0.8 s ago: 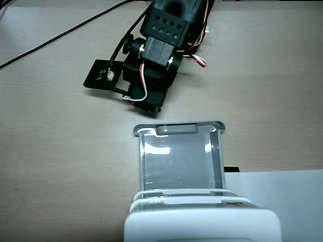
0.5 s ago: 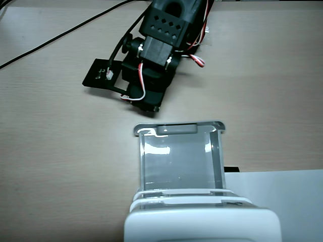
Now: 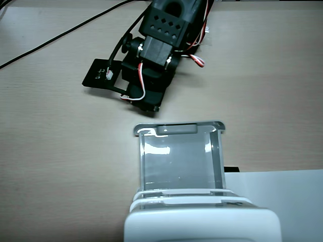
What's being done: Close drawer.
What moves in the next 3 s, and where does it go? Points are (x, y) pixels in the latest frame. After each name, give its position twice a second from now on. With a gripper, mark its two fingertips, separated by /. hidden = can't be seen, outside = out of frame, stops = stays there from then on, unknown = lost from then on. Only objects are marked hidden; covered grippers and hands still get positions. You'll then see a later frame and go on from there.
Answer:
translucent gray drawer: (181, 162) (181, 162) (181, 170) (181, 178) (182, 188) (183, 203) (183, 217)
gripper: (147, 108)/(147, 109) (147, 108)/(147, 109) (163, 118)/(163, 119) (176, 123)/(175, 124) (176, 161)/(176, 161) (175, 184)/(176, 184) (173, 150)/(173, 151)

